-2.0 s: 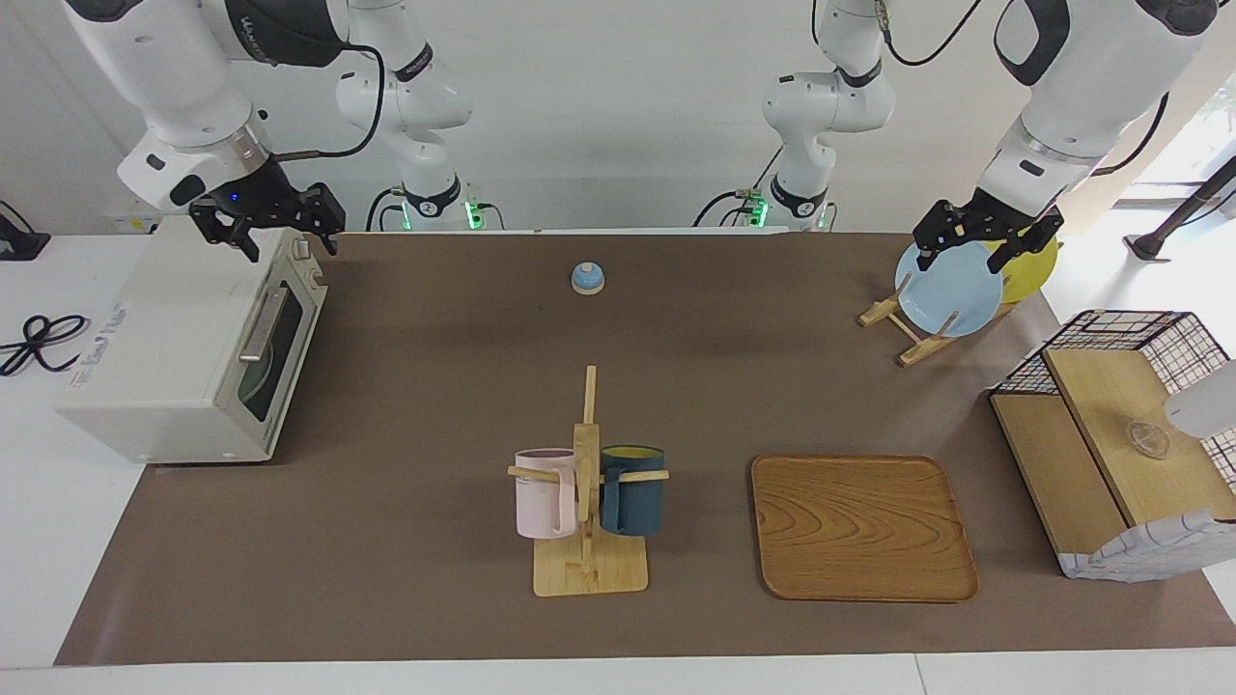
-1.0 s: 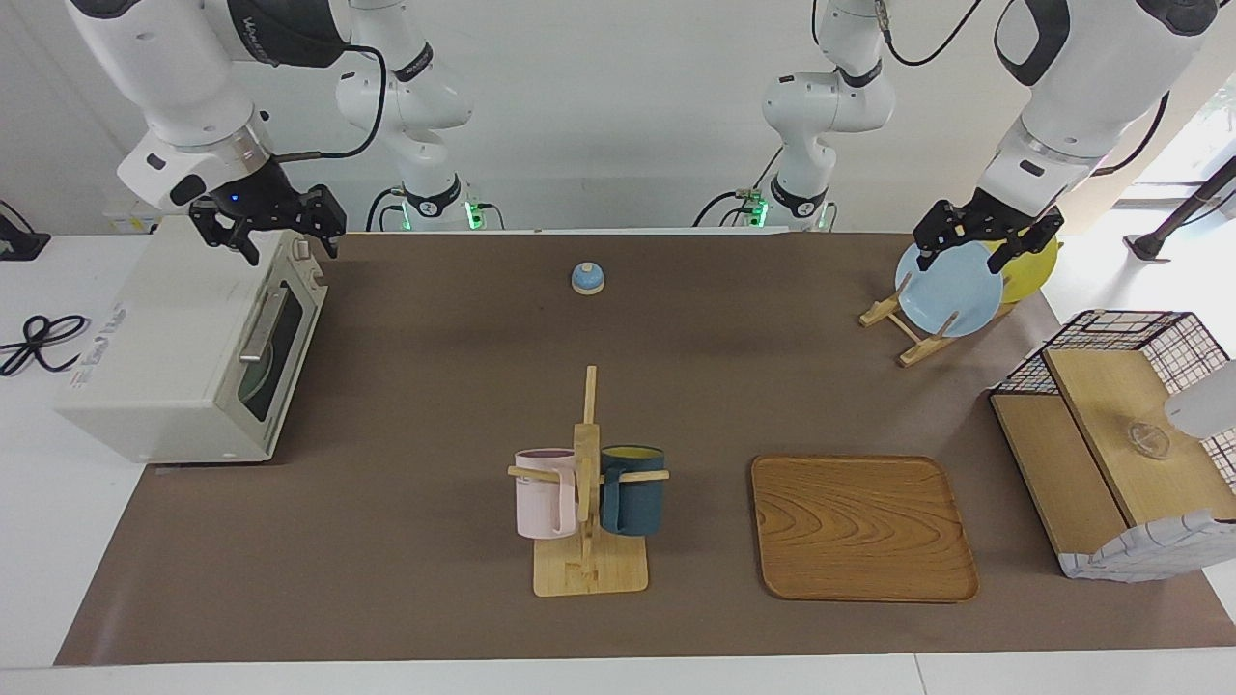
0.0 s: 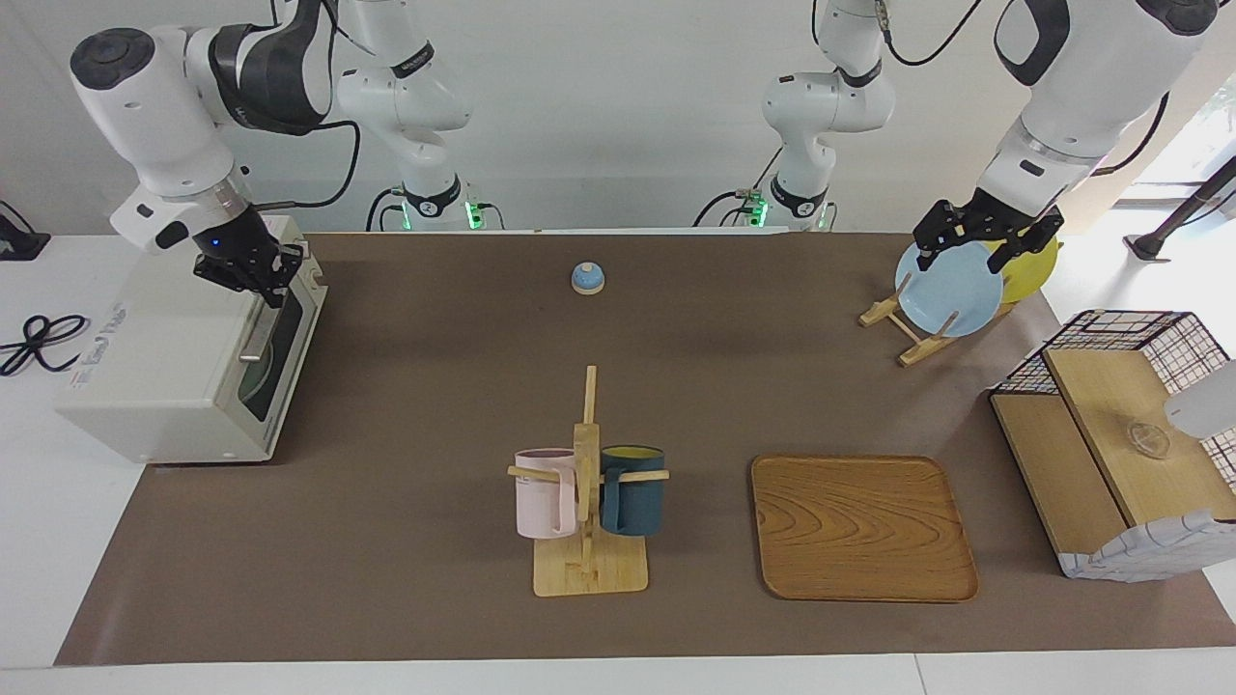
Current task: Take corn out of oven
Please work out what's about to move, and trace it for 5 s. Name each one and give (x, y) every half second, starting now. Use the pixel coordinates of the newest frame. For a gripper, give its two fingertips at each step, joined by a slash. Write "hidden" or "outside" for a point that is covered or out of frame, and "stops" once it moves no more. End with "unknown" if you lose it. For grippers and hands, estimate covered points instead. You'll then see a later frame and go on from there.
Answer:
toaster oven door: (276, 351) (276, 351) (276, 351) (285, 351) (306, 356) (324, 366) (333, 373) stops
pale green plate: (240, 367) (240, 367) (240, 367) (240, 367) (244, 368) (253, 369) (260, 370) (264, 371) (268, 372) stops
yellow corn cob: hidden hidden hidden (228, 367) (235, 367) (245, 367) (255, 368) (260, 369) (267, 370) stops
robot's right gripper: (275, 303)/(275, 303) (262, 315)/(263, 315) (255, 325)/(256, 325) (278, 330)/(279, 329) (327, 348)/(327, 348) (370, 378)/(370, 378) (385, 393)/(386, 393) (388, 398)/(388, 398) (359, 402)/(377, 400) (336, 380)/(356, 377) (316, 372)/(337, 370)

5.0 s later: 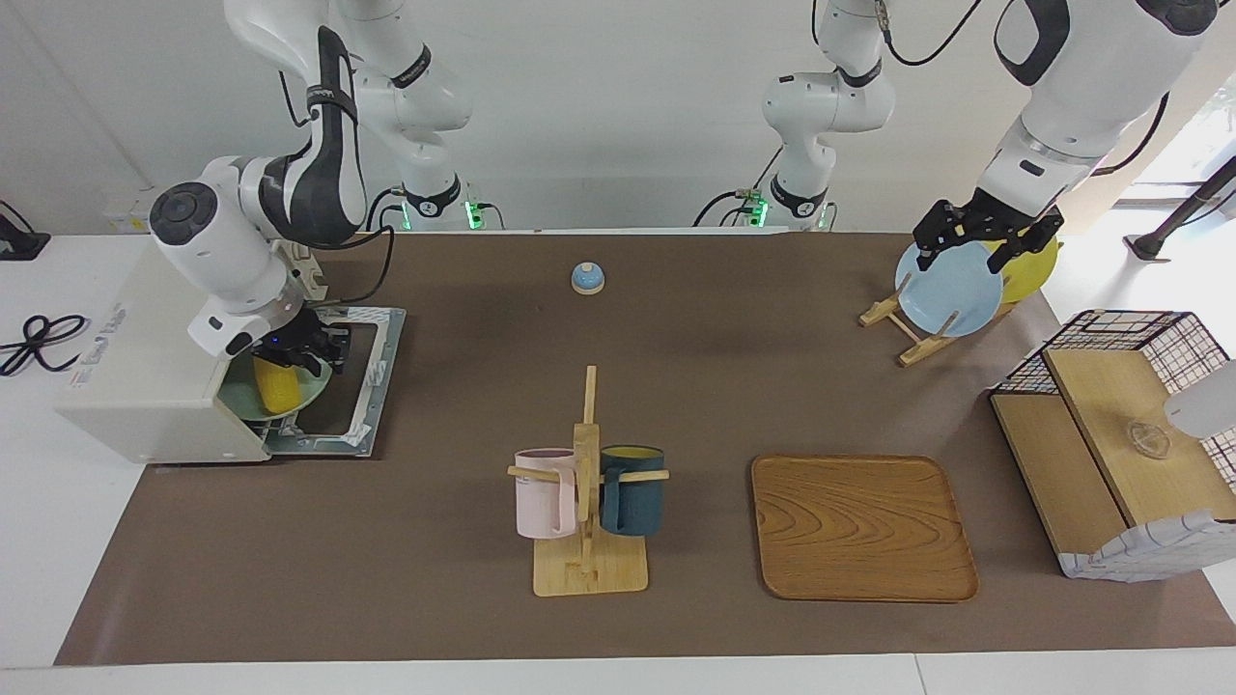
pale green plate: (276, 373) (276, 373) (276, 373) (276, 373) (276, 373) (276, 373) (277, 371) (294, 369) (372, 359) (494, 351) (571, 380)
yellow corn cob: (274, 371) (274, 371) (274, 371) (274, 371) (274, 371) (276, 369) (279, 368) (289, 364) (351, 360) (475, 353) (553, 381)
robot's right gripper: (318, 372)/(339, 370) (326, 370)/(347, 367) (325, 369)/(350, 365) (328, 368)/(352, 364) (324, 366)/(346, 363) (330, 366)/(344, 364) (332, 361)/(334, 361) (335, 349)/(338, 349) (424, 337)/(427, 337) (557, 342)/(559, 342) (622, 375)/(624, 375)

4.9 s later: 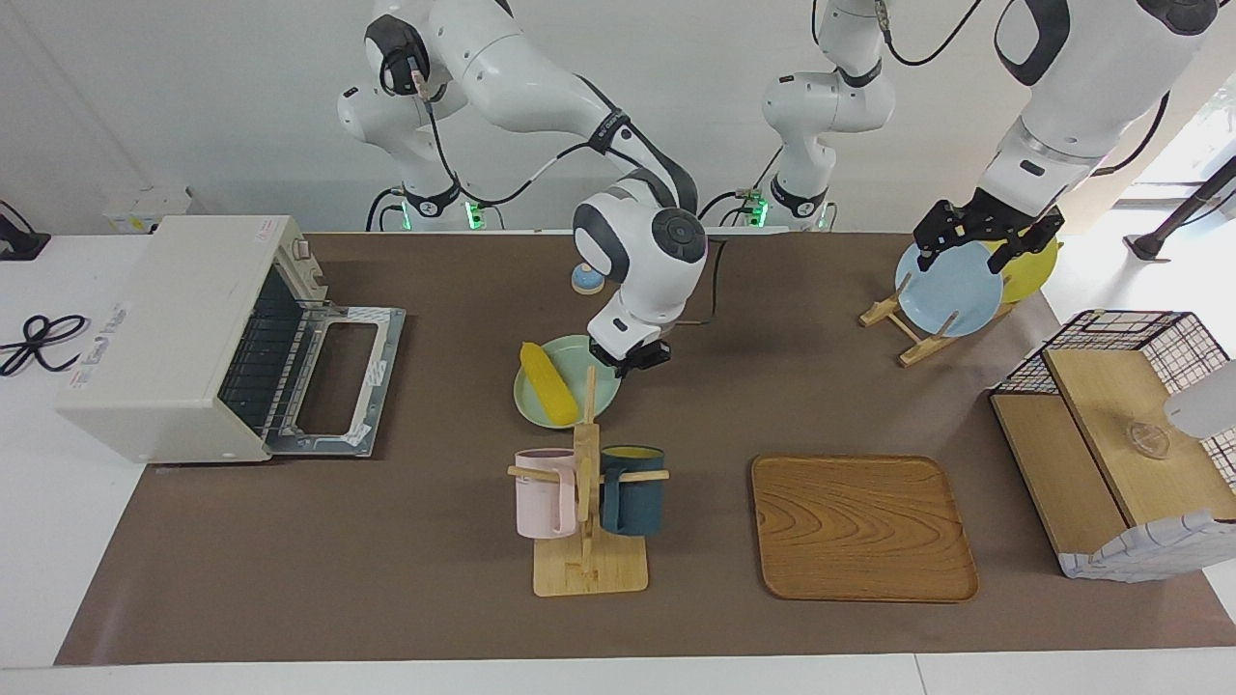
toaster oven door: (338, 380) (338, 380) (338, 380) (338, 380) (338, 380) (338, 380) (337, 379) (328, 371) (301, 354) (282, 352) (276, 351)
pale green plate: (568, 380) (583, 376) (593, 375) stops
yellow corn cob: (548, 382) (573, 376) (587, 371) (585, 372) (584, 373) (583, 373) (585, 375) (587, 376) (587, 376) (589, 376) (594, 385)
robot's left gripper: (927, 267)/(993, 267) (928, 270)/(994, 271) (928, 276)/(994, 276) (847, 294)/(909, 291) (700, 313)/(755, 307) (602, 350)/(653, 345) (566, 380)/(614, 370) (566, 386)/(613, 374) (564, 385)/(605, 374) (562, 383)/(596, 373) (571, 389)/(596, 381)
robot's right gripper: (618, 376)/(619, 376) (642, 374)/(644, 374) (633, 364)/(642, 365) (506, 365)/(507, 365) (445, 370)/(446, 370) (418, 380)/(419, 381) (397, 383)/(398, 383) (379, 366)/(379, 366) (328, 336)/(329, 336) (270, 321)/(271, 321) (265, 310)/(266, 310)

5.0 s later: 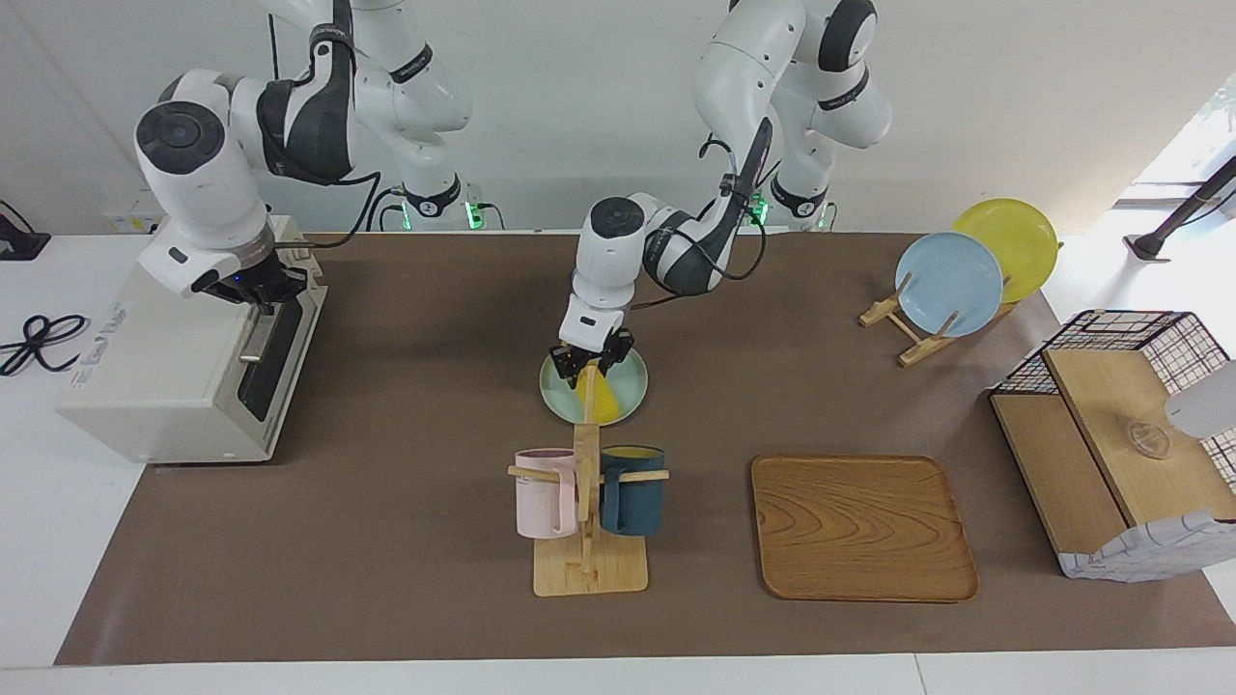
yellow corn cob: (595, 386) (734, 425) (837, 465) (872, 506) (883, 528) stops
robot's left gripper: (572, 390)/(598, 383) (710, 430)/(738, 422) (841, 472)/(871, 467) (871, 525)/(901, 518) (865, 533)/(895, 528) (850, 531)/(904, 522) (880, 484)/(935, 474) (935, 349)/(995, 338) (947, 252)/(1008, 242) (914, 268)/(973, 260) (903, 279)/(963, 272)
robot's right gripper: (267, 309)/(268, 309) (273, 286)/(334, 280) (289, 280)/(356, 273) stops

